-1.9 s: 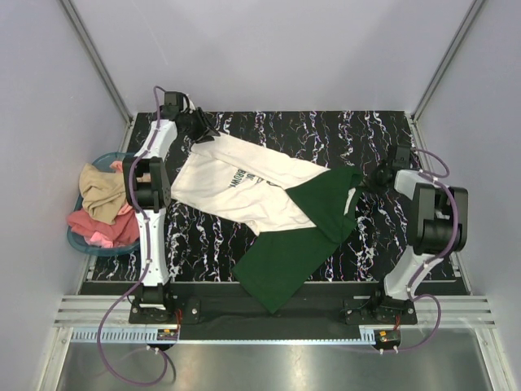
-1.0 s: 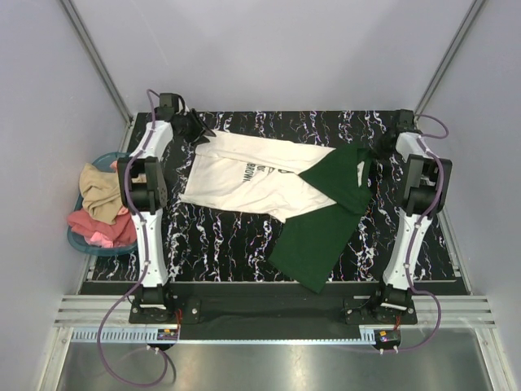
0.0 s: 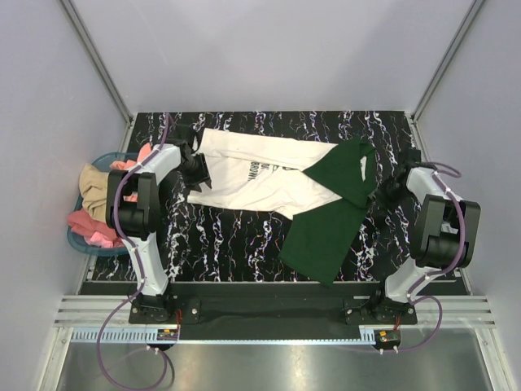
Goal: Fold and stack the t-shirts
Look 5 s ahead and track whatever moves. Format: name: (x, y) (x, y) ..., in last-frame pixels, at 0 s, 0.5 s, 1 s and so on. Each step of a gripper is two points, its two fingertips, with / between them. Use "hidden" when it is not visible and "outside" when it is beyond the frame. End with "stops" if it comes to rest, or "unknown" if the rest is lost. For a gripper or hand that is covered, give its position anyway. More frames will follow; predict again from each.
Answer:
robot's left gripper: (201, 190)/(210, 187) (193, 196)/(201, 194) (188, 191)/(195, 189) (199, 179)/(207, 176) (203, 194)/(210, 191) (200, 193)/(207, 191) (199, 191)/(208, 188) (215, 172)/(225, 169) (225, 183)/(235, 180) stops
robot's right gripper: (366, 206)/(372, 213) (365, 220)/(365, 220) (370, 223)/(371, 223) (353, 225)/(359, 232) (357, 239)/(357, 239) (367, 238)/(367, 238) (367, 235)/(367, 235) (364, 213)/(372, 218) (355, 197)/(368, 204) (355, 197)/(365, 205) (359, 204)/(359, 204)

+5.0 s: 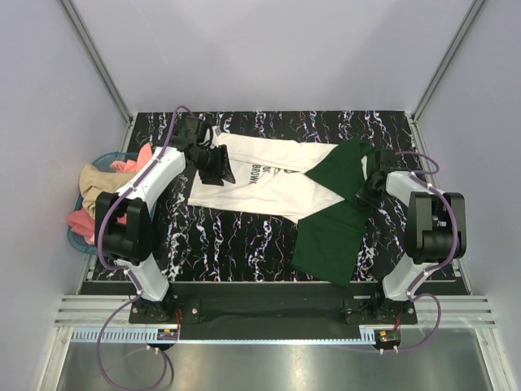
robot's left gripper: (224, 184)/(234, 182) (224, 184)/(234, 182) (224, 184)/(235, 182) (224, 185)/(235, 183) (224, 186)/(235, 183) (224, 186)/(235, 183) (225, 185)/(235, 183) (225, 185)/(235, 182) (225, 185)/(235, 182) (234, 176)/(245, 172) (240, 171)/(250, 167)
robot's right gripper: (359, 204)/(359, 204) (357, 196)/(360, 198) (362, 199)/(369, 202) (361, 201)/(371, 206) (364, 204)/(364, 204) (359, 196)/(365, 200) (357, 202)/(365, 208) (363, 206)/(363, 206) (364, 199)/(364, 199) (355, 161)/(355, 161) (345, 146)/(349, 150)

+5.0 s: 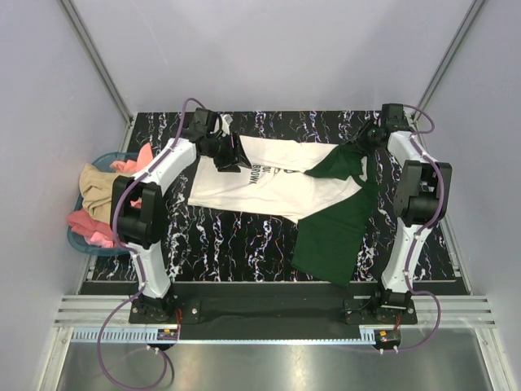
robot's left gripper: (241, 171)/(251, 167) (244, 170)/(254, 166) (245, 170)/(255, 166) (245, 170)/(254, 166) (242, 168)/(252, 164) (241, 172)/(252, 168) (260, 190)/(271, 185) (298, 194)/(307, 190) (303, 198)/(312, 193) (307, 200)/(315, 195) (313, 194)/(315, 193)
robot's right gripper: (345, 145)/(349, 150) (350, 165)/(353, 167) (346, 177)/(352, 180) (343, 175)/(348, 177) (345, 175)/(345, 175) (340, 182)/(340, 182) (324, 187)/(327, 191) (347, 193)/(351, 197) (349, 208)/(353, 213) (346, 212)/(351, 217) (346, 211)/(352, 218)

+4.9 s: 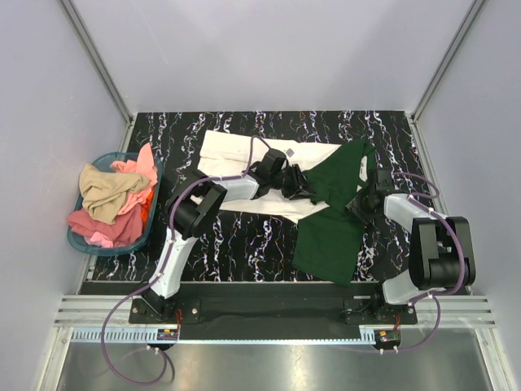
robot's left gripper: (312, 196)/(315, 194) (314, 194)/(314, 194) (315, 194)/(315, 194) (315, 193)/(315, 193) (316, 191)/(316, 191) (316, 191)/(316, 191) (316, 192)/(316, 192) (315, 194)/(315, 194) (306, 199)/(306, 199) stops
robot's right gripper: (346, 212)/(352, 218) (346, 207)/(352, 213) (345, 210)/(351, 217) (348, 216)/(355, 224) (351, 213)/(359, 223) (348, 210)/(353, 216) (348, 212)/(349, 214) (349, 212)/(349, 212) (355, 201)/(355, 201) (356, 214)/(356, 214) (355, 217)/(355, 217)

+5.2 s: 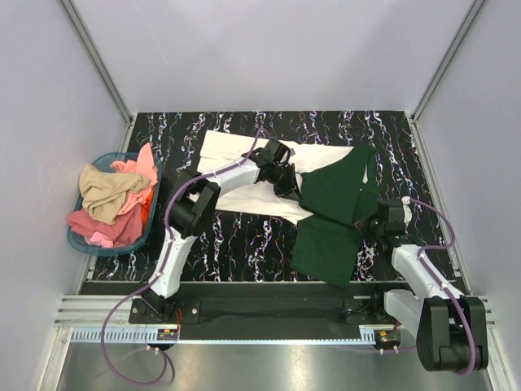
cream and dark green t-shirt: (295, 197) (295, 197) (295, 197) (295, 197) (296, 195) (303, 190) (308, 187) stops
robot's left gripper: (301, 199)/(301, 199) (297, 200)/(297, 200) (290, 198)/(294, 197) (256, 144)/(260, 143) (246, 154)/(250, 151) (246, 148)/(249, 145) (227, 165)/(234, 161) (221, 195)/(229, 192) (218, 195)/(227, 191) (213, 195)/(222, 191) (209, 205)/(218, 202)
robot's right gripper: (353, 224)/(353, 224) (357, 227)/(357, 227) (359, 204)/(362, 207) (363, 164)/(364, 165) (366, 156)/(367, 157) (371, 142)/(372, 142) (378, 151)/(384, 158) (370, 246)/(375, 254) (362, 250)/(369, 261) (368, 255)/(368, 255) (378, 241)/(378, 241)

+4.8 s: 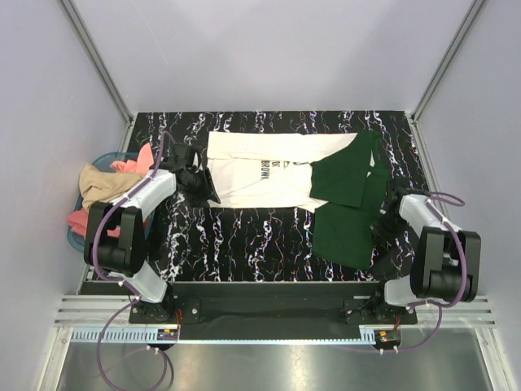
cream and dark green t-shirt: (308, 187) (308, 187) (308, 187) (308, 186) (308, 185) (309, 183) (311, 179) stops
robot's left gripper: (210, 205)/(219, 201) (206, 205)/(216, 201) (207, 205)/(217, 200) (214, 179)/(224, 174) (227, 166)/(236, 161) (227, 161)/(235, 157) (219, 159)/(229, 154) (218, 178)/(228, 173) (215, 178)/(225, 173) (204, 204)/(215, 200) (206, 210)/(218, 207)
robot's right gripper: (375, 245)/(375, 245) (370, 240)/(375, 246) (363, 251)/(368, 257) (367, 219)/(374, 228) (360, 179)/(363, 182) (358, 164)/(360, 166) (370, 196)/(377, 203) (370, 245)/(377, 251) (372, 247)/(379, 254) (375, 236)/(375, 236) (371, 224)/(371, 224)

